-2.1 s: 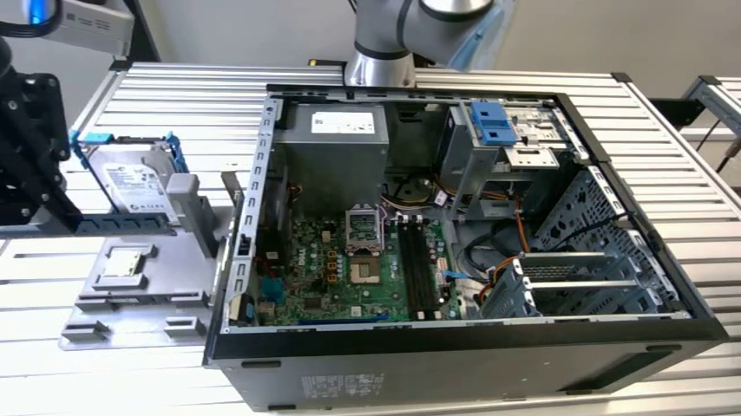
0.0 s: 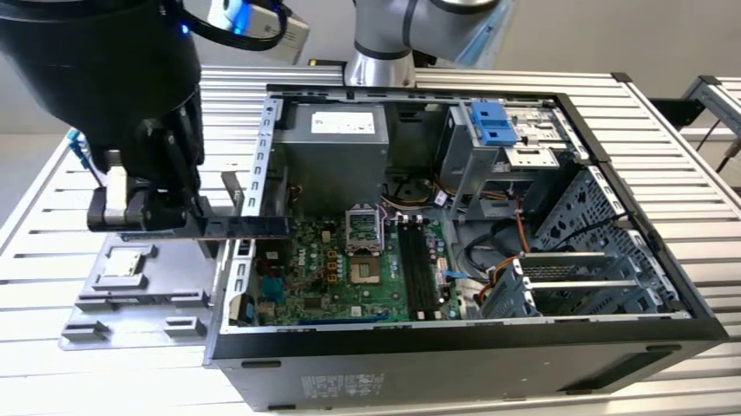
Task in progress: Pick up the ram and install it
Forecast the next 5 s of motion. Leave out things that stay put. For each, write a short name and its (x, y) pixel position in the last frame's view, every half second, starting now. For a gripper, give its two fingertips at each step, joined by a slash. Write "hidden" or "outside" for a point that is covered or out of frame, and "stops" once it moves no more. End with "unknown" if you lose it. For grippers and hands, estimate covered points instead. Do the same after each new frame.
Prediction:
RAM stick: (204, 229) (233, 228) (262, 228) (291, 227) (321, 227) (350, 226) (380, 226) (411, 226) (441, 226) (472, 226) (505, 226)
gripper: (184, 238)/(184, 238) (215, 237)/(215, 237) (246, 237)/(246, 237) (277, 236)/(277, 236) (307, 235)/(307, 235) (337, 234)/(337, 234) (366, 234)/(366, 234) (395, 233)/(395, 233) (423, 233)/(423, 233) (451, 232)/(451, 232) (478, 231)/(478, 231)

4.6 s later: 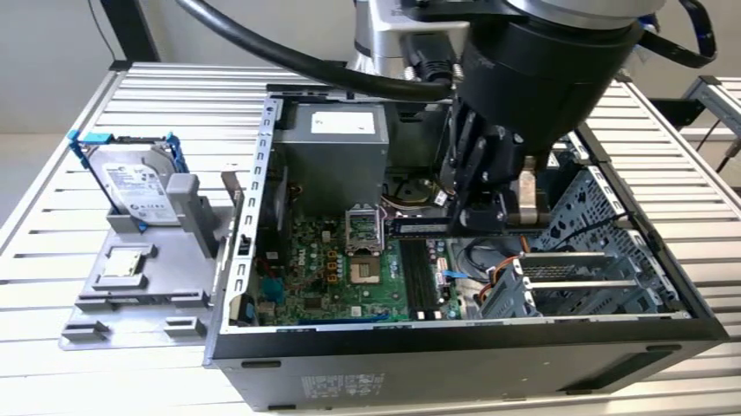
RAM stick: (478, 226) (511, 226) (527, 226) (531, 226) (521, 215) (510, 198) (497, 176) (486, 162) (478, 147) (472, 135) (472, 135)
gripper: (456, 232)/(456, 232) (483, 231)/(483, 231) (507, 231)/(507, 231) (507, 231)/(507, 231) (501, 219)/(501, 219) (490, 199)/(490, 199) (481, 182)/(481, 182) (473, 166)/(473, 166) (465, 151)/(465, 151) (459, 138)/(459, 138) (458, 137)/(458, 137)

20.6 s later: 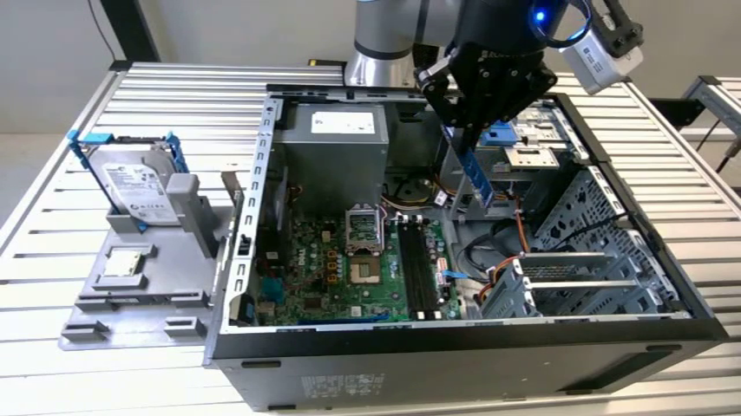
RAM stick: (467, 162) (465, 168) (464, 174) (464, 175) (464, 177) (463, 178) (462, 182) (460, 188) (457, 193) (455, 197) (452, 202)
gripper: (459, 150)/(459, 150) (458, 158)/(458, 158) (457, 164)/(457, 164) (456, 165)/(456, 165) (456, 165)/(456, 165) (456, 165)/(456, 165) (455, 170)/(455, 170) (453, 176)/(453, 176) (451, 182)/(451, 182) (449, 187)/(449, 187) (447, 192)/(447, 192)

